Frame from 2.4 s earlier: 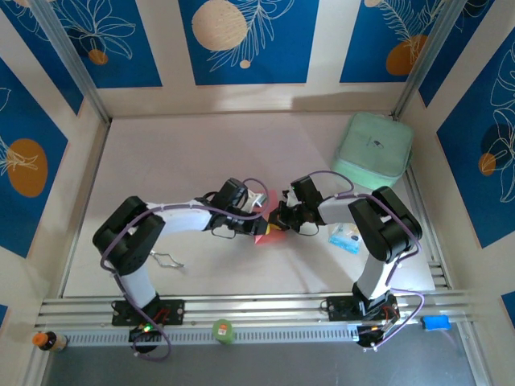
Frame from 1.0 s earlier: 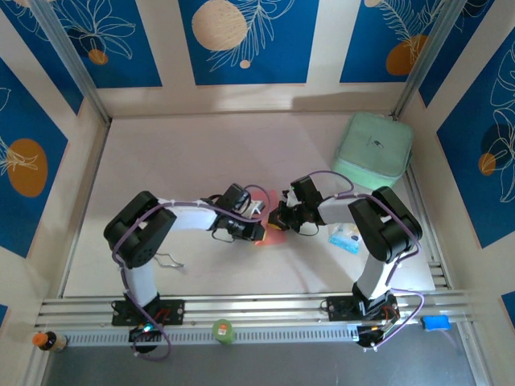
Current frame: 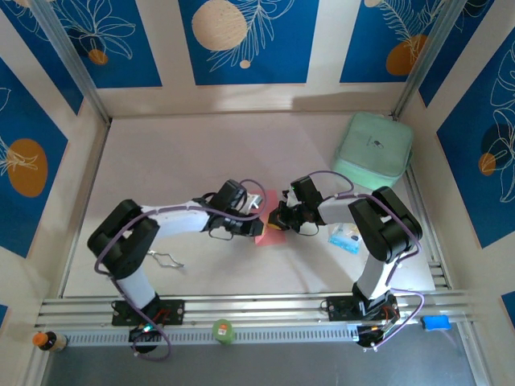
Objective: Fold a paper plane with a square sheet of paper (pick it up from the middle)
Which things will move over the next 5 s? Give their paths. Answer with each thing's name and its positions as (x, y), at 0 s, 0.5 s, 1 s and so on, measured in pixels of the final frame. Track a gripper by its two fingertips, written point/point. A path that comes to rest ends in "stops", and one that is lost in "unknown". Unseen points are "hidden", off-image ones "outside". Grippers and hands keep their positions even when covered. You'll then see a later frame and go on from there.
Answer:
robot's right gripper: (269, 223)/(269, 223) (270, 223)/(270, 223) (264, 227)/(264, 227) (276, 216)/(276, 216) (276, 209)/(276, 209) (272, 220)/(272, 220) stops

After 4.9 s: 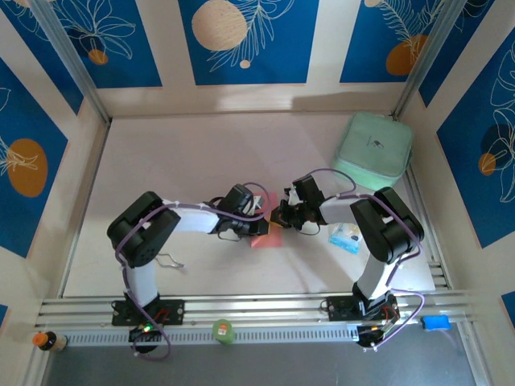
robot's left gripper: (267, 232)/(268, 232) (262, 237)/(263, 236) (255, 242)/(256, 242) (250, 245)/(251, 245) (244, 249)/(245, 249) (257, 230)/(257, 230) stops
robot's right gripper: (272, 220)/(272, 220) (273, 221)/(273, 221) (273, 222)/(273, 222) (273, 222)/(273, 222) (273, 222)/(273, 222) (273, 220)/(274, 220) (273, 222)/(282, 227) (271, 238)/(280, 242) (268, 237)/(278, 241) (265, 223)/(275, 229) (268, 214)/(275, 219)

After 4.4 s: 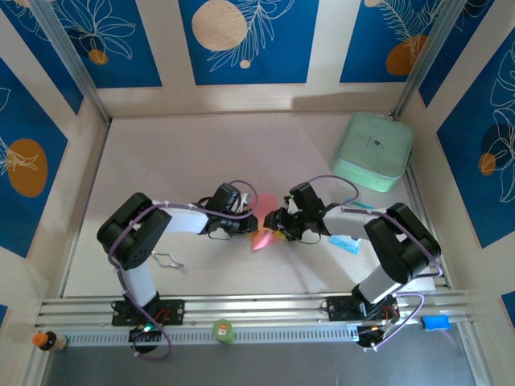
pink folded sheet of paper: (264, 221) (264, 222) (264, 223) (265, 220) (272, 213) (282, 206) (283, 209) (287, 204) (281, 211) (274, 218) (271, 221)
robot's left gripper: (258, 229)/(258, 229) (258, 229)/(258, 229) (258, 229)/(258, 228) (250, 222)/(254, 222) (230, 206)/(235, 207) (217, 207)/(225, 208) (213, 210)/(221, 211) (193, 208)/(221, 211) (177, 211)/(205, 208) (166, 220)/(194, 213) (204, 222)/(213, 219)
robot's right gripper: (266, 226)/(275, 232) (268, 215)/(275, 220) (271, 217)/(273, 219) (272, 215)/(272, 215) (274, 208)/(274, 208) (286, 204)/(286, 204) (288, 205)/(288, 205) (291, 201)/(291, 201) (296, 203)/(296, 203) (252, 218)/(264, 216) (284, 223)/(286, 224)

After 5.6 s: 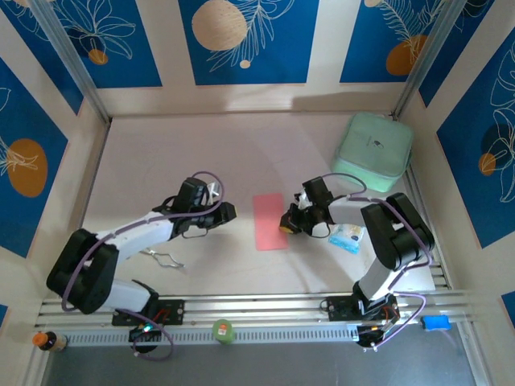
robot's left gripper: (230, 217)/(236, 215) (240, 227)/(246, 224) (243, 232)/(249, 228) (243, 232)/(248, 229) (244, 232)/(248, 229) (244, 232)/(249, 229) (245, 232)/(249, 229) (244, 232)/(251, 228) (243, 233)/(250, 229) (244, 233)/(250, 230) (249, 230)/(254, 227)
robot's right gripper: (280, 227)/(281, 227) (272, 231)/(272, 231) stops

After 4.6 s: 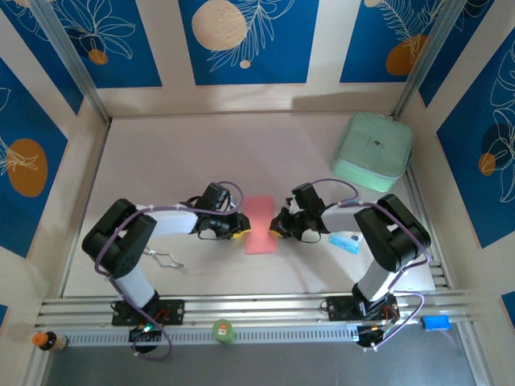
robot's left gripper: (244, 233)/(250, 230) (249, 230)/(254, 228) (248, 228)/(249, 228) (246, 231)/(246, 230) (245, 231)/(246, 230) (245, 231)/(246, 230) (245, 231)/(246, 230) (245, 231)/(245, 230) (238, 231)/(244, 228) (229, 222)/(234, 220) (239, 211)/(242, 210)
robot's right gripper: (271, 231)/(271, 231) (271, 230)/(271, 231) (266, 225)/(273, 229) (253, 242)/(263, 235) (241, 259)/(250, 244) (245, 251)/(250, 242) (248, 246)/(250, 244) (250, 246)/(252, 243) (251, 246)/(251, 246) (253, 238)/(253, 238) (247, 246)/(247, 246)

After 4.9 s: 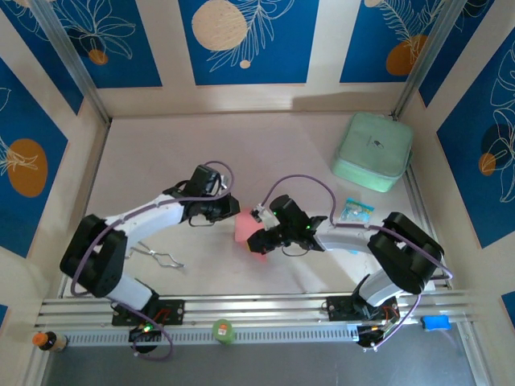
robot's left gripper: (235, 212)/(238, 211) (246, 218)/(248, 218) (245, 224)/(247, 223) (245, 224)/(247, 223) (246, 224)/(247, 223) (246, 224)/(247, 223) (246, 224)/(247, 223) (246, 224)/(247, 223) (245, 224)/(246, 223) (239, 212)/(244, 211) (241, 222)/(242, 222)
robot's right gripper: (247, 245)/(248, 245) (247, 246)/(247, 246) (252, 245)/(252, 245) (258, 244)/(259, 243) (259, 241)/(259, 241) (261, 242)/(261, 242) (260, 243)/(260, 242) (261, 243)/(261, 243) (260, 243)/(260, 243) (258, 242)/(258, 242) (255, 238)/(256, 238)

